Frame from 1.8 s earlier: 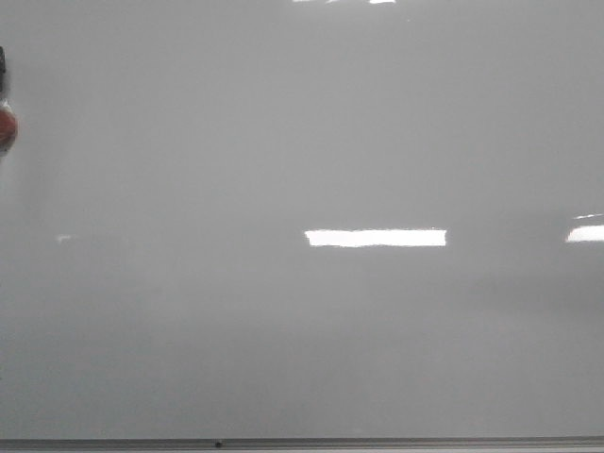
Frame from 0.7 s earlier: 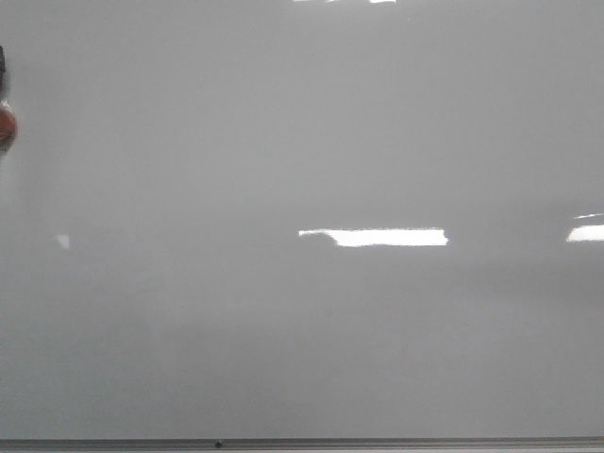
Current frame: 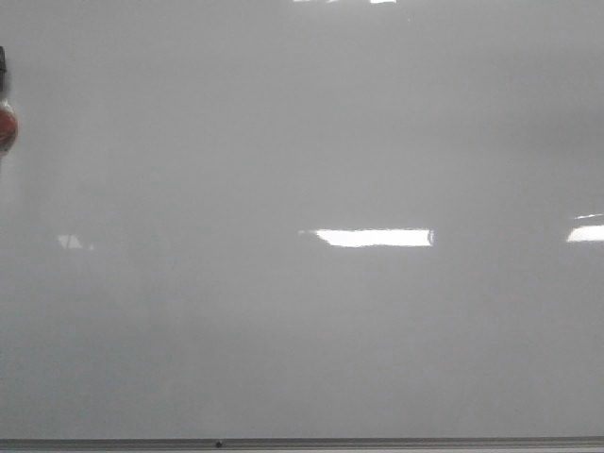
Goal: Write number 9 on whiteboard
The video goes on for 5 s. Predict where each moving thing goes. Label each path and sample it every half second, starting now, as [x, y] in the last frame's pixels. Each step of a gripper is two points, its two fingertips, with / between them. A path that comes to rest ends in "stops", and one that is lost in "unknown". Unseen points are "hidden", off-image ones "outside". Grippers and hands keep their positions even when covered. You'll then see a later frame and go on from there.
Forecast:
black marker with taped red magnet: [2, 126] [2, 126] [2, 126] [2, 126] hidden hidden [20, 115] [114, 135] [208, 155] [266, 168] [267, 169]
left gripper: outside outside outside outside outside [31, 131]/[17, 162] [25, 129]/[17, 157] [89, 179]/[90, 187] [153, 229]/[164, 218] [193, 260]/[209, 237] [195, 261]/[211, 239]
right gripper: outside outside outside outside outside outside outside outside outside [401, 178]/[384, 114] [318, 185]/[310, 135]

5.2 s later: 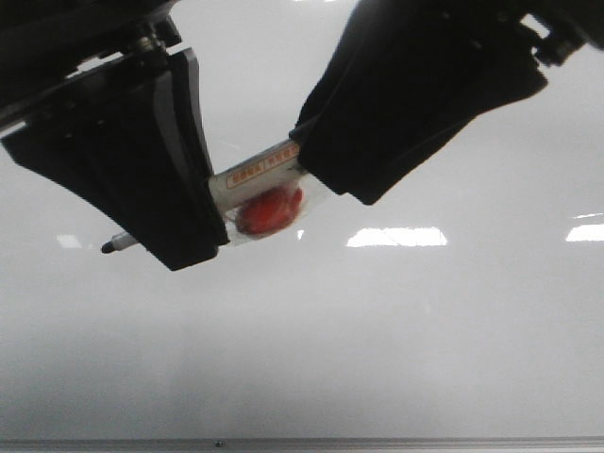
black marker with taped red magnet: [267, 169] [424, 106] [592, 32] [539, 33] [476, 68] [434, 87] [482, 73] [464, 199] [511, 82] [530, 36] [530, 37]
left gripper: [194, 261]/[210, 240] [85, 81]/[101, 57] outside outside outside outside outside outside [408, 34]/[376, 26] [412, 45]/[401, 33] [420, 64]/[444, 45]
right gripper: [317, 176]/[307, 140] [477, 99]/[467, 69] outside [579, 34]/[572, 17] [507, 74]/[504, 57] [460, 98]/[459, 81] [508, 97]/[509, 77] [498, 248]/[502, 218] [567, 158]/[573, 125] [592, 120]/[601, 88] [587, 118]/[598, 90]

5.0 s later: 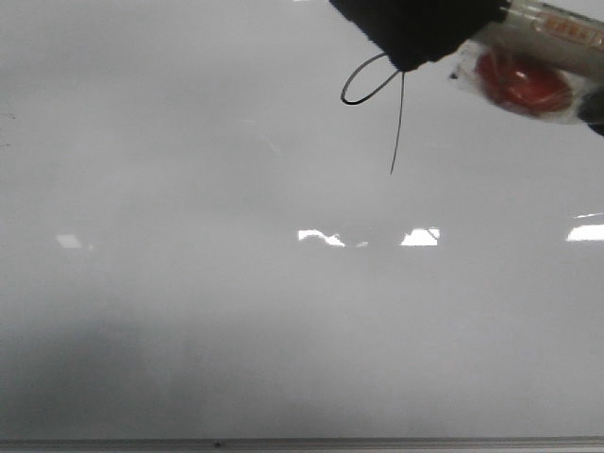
black marker with taped red magnet: [530, 37] [232, 11] hidden hidden hidden hidden hidden hidden hidden hidden hidden

